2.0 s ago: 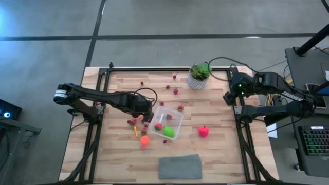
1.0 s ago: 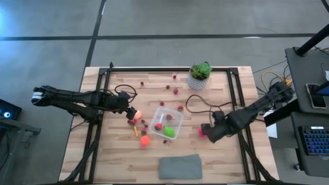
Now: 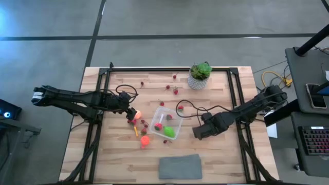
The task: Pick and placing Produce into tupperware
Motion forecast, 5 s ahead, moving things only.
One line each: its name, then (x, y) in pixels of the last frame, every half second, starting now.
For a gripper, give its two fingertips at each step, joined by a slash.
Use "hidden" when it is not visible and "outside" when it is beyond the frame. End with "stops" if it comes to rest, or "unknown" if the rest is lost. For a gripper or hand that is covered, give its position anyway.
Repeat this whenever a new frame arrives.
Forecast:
robot's left gripper: (131, 106)/(137, 111) (131, 106)/(137, 111) (131, 106)/(137, 111) (131, 106)/(138, 111) (132, 105)/(138, 111) (132, 105)/(138, 111) (138, 105)/(144, 112) (153, 96)/(159, 101) (163, 92)/(168, 98) (154, 95)/(155, 104) (138, 101)/(141, 110)
robot's right gripper: (200, 133)/(210, 131) (201, 133)/(210, 131) (202, 131)/(211, 129) (200, 132)/(209, 129) (183, 124)/(191, 121) (169, 123)/(176, 118) (179, 110)/(189, 105) (205, 101)/(216, 99) (209, 105)/(220, 104) (212, 108)/(222, 107) (212, 108)/(222, 107)

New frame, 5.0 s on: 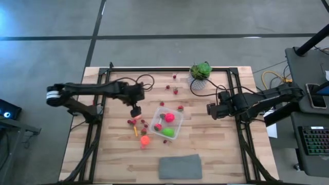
peach: (137, 114) (137, 114) (137, 114) (137, 114) (137, 113) (138, 112) (146, 109) (155, 110) (163, 118) (164, 121) (164, 124)
robot's left gripper: (138, 101)/(141, 110) (135, 105)/(134, 115) (138, 109)/(137, 119) (137, 111)/(137, 121) (138, 109)/(138, 118) (139, 109)/(139, 117) (144, 106)/(144, 113) (162, 105)/(162, 113) (164, 117)/(165, 124) (160, 116)/(161, 125) (148, 101)/(151, 111)
robot's right gripper: (212, 108)/(222, 107) (211, 108)/(221, 107) (211, 108)/(221, 107) (211, 108)/(221, 107) (211, 108)/(221, 106) (211, 108)/(221, 106) (211, 108)/(221, 107) (209, 108)/(219, 107) (208, 108)/(217, 108) (196, 107)/(205, 107) (183, 107)/(192, 105)

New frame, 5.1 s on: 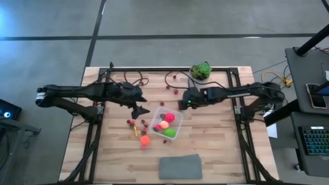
strawberry: (180, 108) (180, 108) (180, 108) (180, 108) (180, 108) (180, 108) hidden hidden (175, 127) stops
robot's left gripper: (147, 101)/(149, 110) (144, 100)/(148, 109) (145, 102)/(149, 111) (146, 102)/(149, 111) (146, 102)/(149, 112) (145, 103)/(149, 112) (146, 103)/(148, 113) (145, 103)/(148, 113) (144, 107)/(146, 118) (127, 115)/(130, 125) (126, 115)/(127, 126)
robot's right gripper: (181, 105)/(190, 104) (176, 109)/(184, 107) (177, 109)/(185, 107) (177, 107)/(182, 106) (179, 108)/(183, 107) (179, 109)/(183, 108) (177, 108)/(181, 107) (172, 117)/(177, 115) (168, 114)/(176, 111) (176, 104)/(185, 99) (182, 104)/(190, 98)

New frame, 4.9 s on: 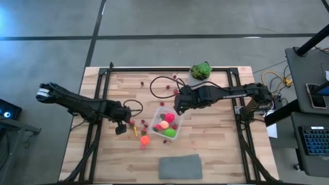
robot's left gripper: (125, 116)/(127, 126) (129, 115)/(128, 126) (129, 117)/(129, 128) (129, 118)/(129, 127) (130, 120)/(130, 125) (130, 121)/(130, 124) (131, 121)/(131, 124) (144, 113)/(144, 115) (160, 120)/(160, 122) (158, 118)/(159, 124) (144, 110)/(146, 116)
robot's right gripper: (181, 104)/(189, 98) (182, 103)/(190, 97) (182, 102)/(190, 96) (182, 102)/(190, 96) (182, 102)/(190, 96) (182, 102)/(190, 96) (182, 102)/(190, 96) (182, 103)/(190, 97) (186, 97)/(195, 92) (189, 94)/(198, 89) (184, 92)/(192, 87)

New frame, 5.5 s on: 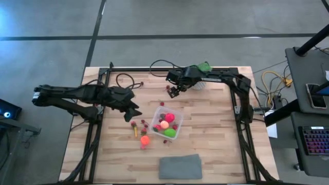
strawberry: hidden (176, 91) (176, 91) (176, 91) (176, 91) (172, 96) (164, 113) (159, 121) stops
robot's left gripper: (139, 107)/(141, 112) (139, 107)/(141, 113) (140, 107)/(142, 113) (140, 107)/(143, 112) (140, 107)/(143, 112) (140, 106)/(143, 112) (140, 106)/(143, 112) (140, 106)/(142, 113) (140, 100)/(142, 108) (139, 87)/(143, 93) (137, 81)/(143, 83)
robot's right gripper: (176, 93)/(183, 89) (171, 89)/(178, 86) (172, 91)/(179, 89) (173, 91)/(179, 89) (175, 91)/(178, 90) (168, 95)/(171, 93) (167, 119)/(169, 116) (163, 118)/(169, 111) (173, 91)/(183, 85) (195, 86)/(206, 81) (201, 80)/(212, 75)

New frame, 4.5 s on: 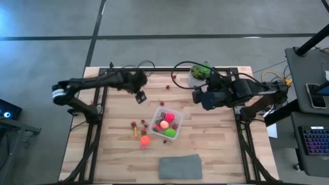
dark red cherry: hidden (142, 83) (142, 83) (142, 83) (142, 83) hidden hidden hidden hidden hidden (161, 118)
robot's left gripper: (139, 87)/(143, 93) (137, 81)/(143, 83) (137, 81)/(143, 83) (140, 81)/(146, 82) (140, 82)/(145, 84) (142, 83)/(145, 84) (144, 85)/(146, 85) (155, 97)/(155, 99) (161, 115)/(160, 117) (157, 110)/(159, 117) (141, 91)/(145, 96)
robot's right gripper: (195, 86)/(206, 81) (201, 80)/(212, 75) (204, 71)/(216, 67) (205, 70)/(216, 66) (205, 69)/(217, 66) (205, 69)/(217, 65) (206, 69)/(217, 65) (205, 70)/(216, 66) (204, 76)/(214, 71) (203, 78)/(212, 72) (174, 72)/(182, 69)

